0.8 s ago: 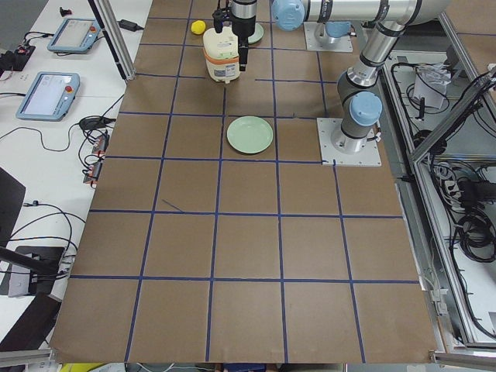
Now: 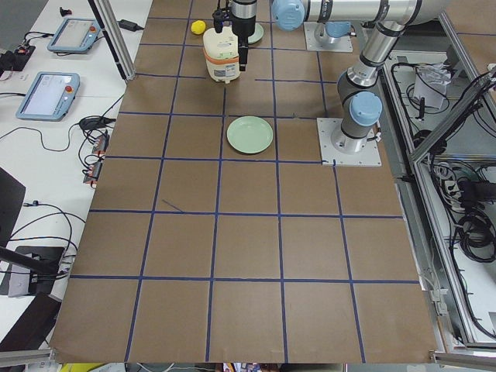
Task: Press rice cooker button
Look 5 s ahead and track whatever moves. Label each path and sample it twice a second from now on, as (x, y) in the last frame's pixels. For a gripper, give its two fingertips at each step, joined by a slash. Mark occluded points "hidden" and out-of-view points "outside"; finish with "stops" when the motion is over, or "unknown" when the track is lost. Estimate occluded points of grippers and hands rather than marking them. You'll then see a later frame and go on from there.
left black gripper: (222, 19)/(224, 19) (222, 19)/(224, 19) (222, 20)/(223, 20) (221, 22)/(222, 22) (220, 25)/(221, 25) (219, 27)/(221, 27) (220, 29)/(222, 29) (221, 31)/(222, 31) stops

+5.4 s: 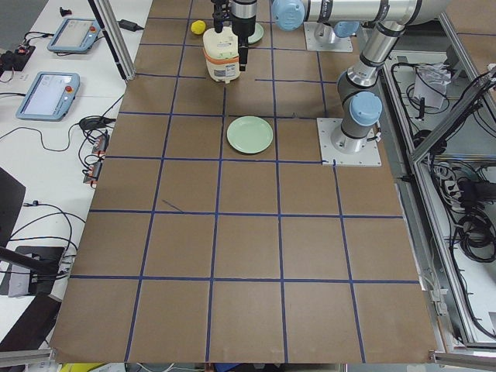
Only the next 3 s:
left black gripper: (221, 35)/(222, 35) (221, 31)/(222, 31) (222, 26)/(223, 26) (222, 21)/(224, 21) stops

